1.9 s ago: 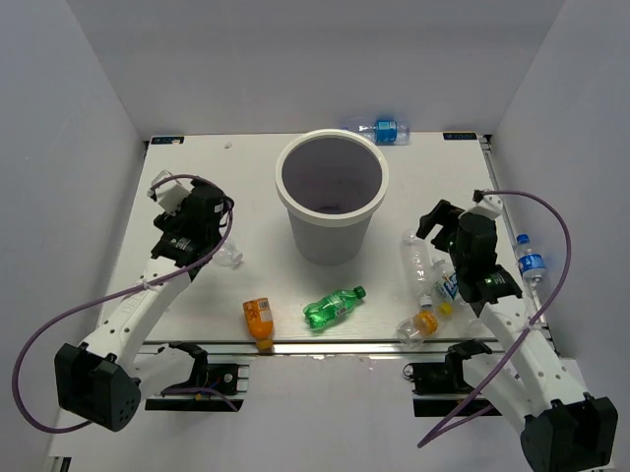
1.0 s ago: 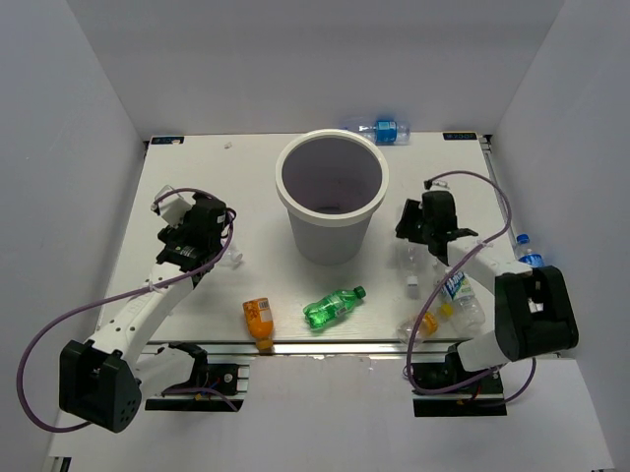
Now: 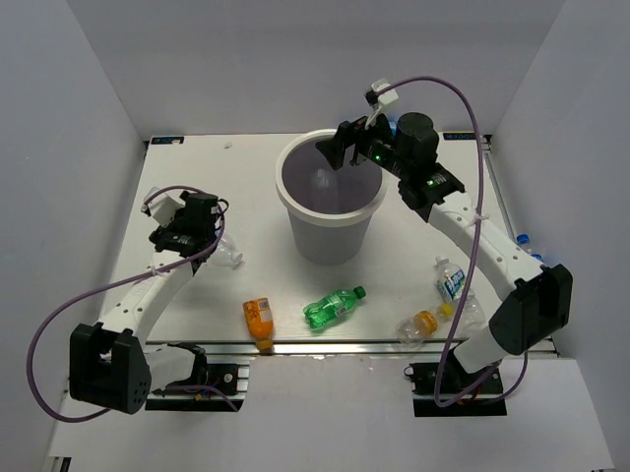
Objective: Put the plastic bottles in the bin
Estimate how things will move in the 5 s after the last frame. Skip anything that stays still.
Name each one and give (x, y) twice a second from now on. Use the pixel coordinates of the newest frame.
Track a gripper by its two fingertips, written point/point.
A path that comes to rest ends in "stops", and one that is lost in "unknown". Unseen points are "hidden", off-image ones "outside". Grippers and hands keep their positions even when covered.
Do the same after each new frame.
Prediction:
clear bottle with blue label and white cap: (212, 243) (212, 243) (213, 240) (201, 164) (292, 137) (310, 187) (311, 200) stops
clear bottle with blue-green label: (459, 293) (459, 293) (459, 293) (459, 293) (459, 294) (460, 297) (468, 294) (458, 198) (380, 163) (339, 199) (334, 213)
robot's left gripper: (180, 240)/(200, 214) (181, 245)/(199, 220) (201, 241)/(212, 228) (192, 168)/(204, 153) (300, 137)/(318, 139) (307, 137)/(337, 145) (232, 150)/(266, 145) (194, 209)/(221, 189) (212, 243)/(238, 225) (235, 300)/(264, 292) (246, 310)/(269, 305)
robot's right gripper: (317, 142)/(342, 128) (398, 129)/(433, 126) (410, 212)/(441, 217) (431, 235)/(463, 245) (434, 259)/(466, 266) (434, 273)/(466, 277) (444, 278)/(473, 281) (448, 169)/(481, 172) (337, 153)/(355, 125) (321, 169)/(340, 141) (381, 176)/(414, 165)

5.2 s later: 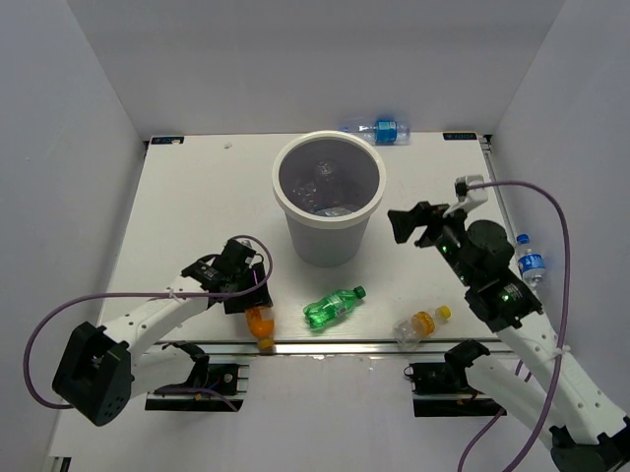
orange bottle: (260, 323) (259, 254) (282, 190) (313, 186) (304, 198) (310, 208) stops
green bottle: (333, 307) (333, 307) (332, 307) (330, 308) (320, 305) (317, 265) (337, 176) (352, 191) (354, 196) stops
clear bottle with yellow cap and orange label: (419, 325) (419, 325) (419, 325) (419, 325) (419, 325) (419, 325) (419, 325) (419, 325) (420, 326) (422, 292) (412, 198)
robot's left gripper: (248, 309)/(271, 303) (236, 243)/(259, 235) (274, 171)/(297, 164) (300, 169)/(327, 164) (283, 115)/(318, 109) (200, 172)/(231, 156) (186, 186)/(214, 167) (183, 195)/(210, 175) (181, 189)/(206, 169) (183, 201)/(205, 180) (186, 195)/(209, 175)
robot's right gripper: (389, 210)/(420, 206) (368, 278)/(391, 267) (342, 332)/(344, 300) (327, 318)/(326, 286) (320, 314)/(321, 296) (304, 271)/(311, 247) (324, 165)/(357, 149) (383, 167)/(418, 173) (408, 284)/(438, 303) (405, 324)/(419, 336) (407, 178)/(429, 183)

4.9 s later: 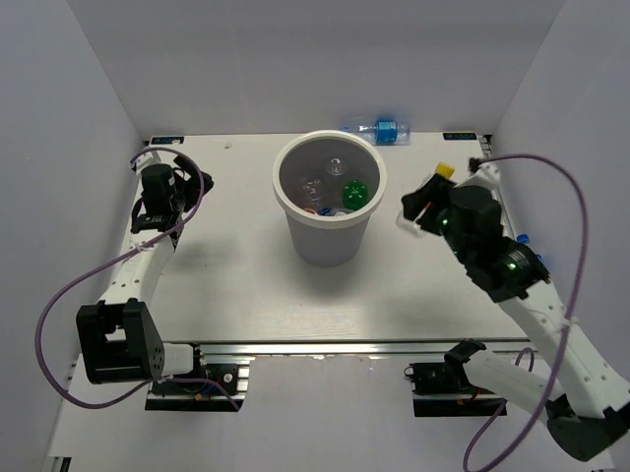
clear bottle with yellow cap and orange label: (424, 201) (351, 184) (307, 195) (305, 195) (305, 195) (305, 195) (305, 195) (305, 195) (305, 196) (312, 202) (313, 203)
small bottle with dark blue label and cap: (531, 264) (531, 264) hidden hidden (537, 260) hidden hidden (478, 115) (321, 165) (308, 179) (308, 180)
robot's left gripper: (186, 197)/(208, 176) (183, 195)/(205, 175) (188, 192)/(211, 173) (191, 186)/(213, 167) (196, 186)/(218, 167) (192, 186)/(214, 167) (184, 185)/(207, 165) (181, 182)/(203, 162) stops
robot's right gripper: (404, 198)/(425, 206) (332, 144)/(360, 132) (365, 144)/(399, 128) (501, 172)/(539, 175) (514, 238)/(546, 236) (520, 248)/(549, 248) (527, 258)/(543, 259) (478, 107)/(498, 106) (303, 152)/(318, 128) (334, 98)/(364, 76) (392, 91)/(420, 98)

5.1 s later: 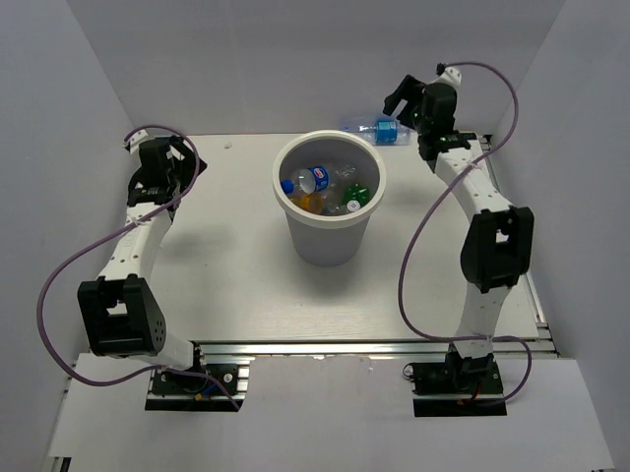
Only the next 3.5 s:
bluish bottle with light blue label: (378, 132) (376, 132) (378, 134) (383, 140) (378, 120) (365, 106) (348, 167) (341, 188)
robot's left gripper: (175, 183)/(198, 161) (165, 177)/(189, 156) (166, 175)/(191, 155) (171, 170)/(196, 150) (166, 170)/(192, 150) (170, 187)/(195, 166) stops
robot's right gripper: (389, 99)/(414, 110) (378, 132)/(391, 150) (382, 115)/(386, 132) (390, 124)/(392, 134) (448, 40)/(462, 43) (338, 103)/(358, 85) (329, 117)/(354, 93) (393, 81)/(428, 75)

